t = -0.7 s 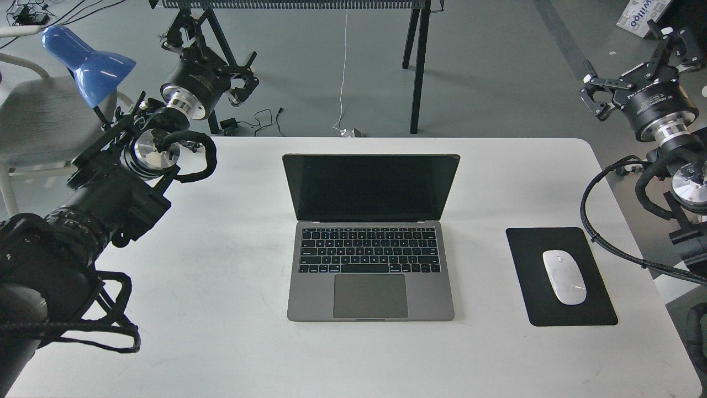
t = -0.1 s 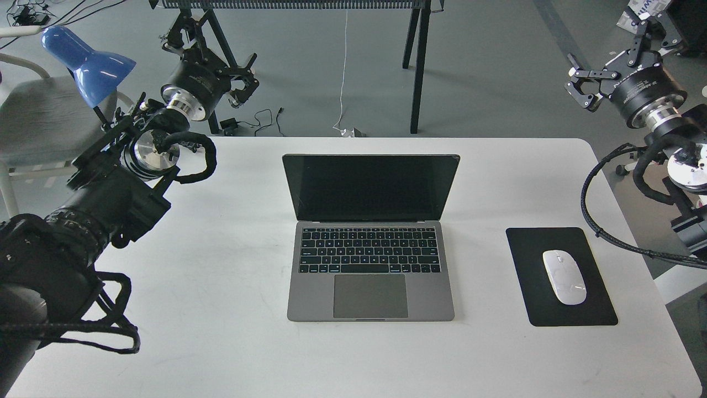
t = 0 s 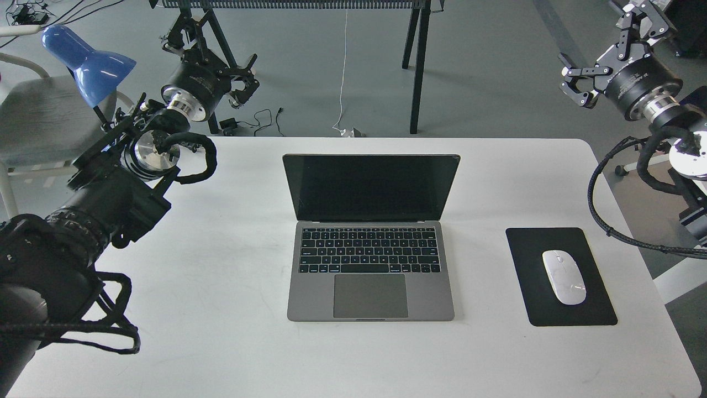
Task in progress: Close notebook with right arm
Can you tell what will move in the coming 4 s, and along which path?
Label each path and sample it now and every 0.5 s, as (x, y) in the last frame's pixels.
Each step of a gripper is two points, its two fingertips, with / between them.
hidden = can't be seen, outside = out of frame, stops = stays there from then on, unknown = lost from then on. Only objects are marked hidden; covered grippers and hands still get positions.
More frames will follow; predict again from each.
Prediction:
gray laptop: (371, 238) (371, 238) (371, 244) (371, 256) (371, 268) stops
robot's right gripper: (601, 2)/(557, 53) (490, 46)/(481, 97) (429, 99)/(429, 146) (422, 156)/(427, 200) (424, 201)/(434, 242) (422, 233)/(438, 268) (424, 246)/(442, 280) (440, 210)/(453, 247) (585, 17)/(549, 70)

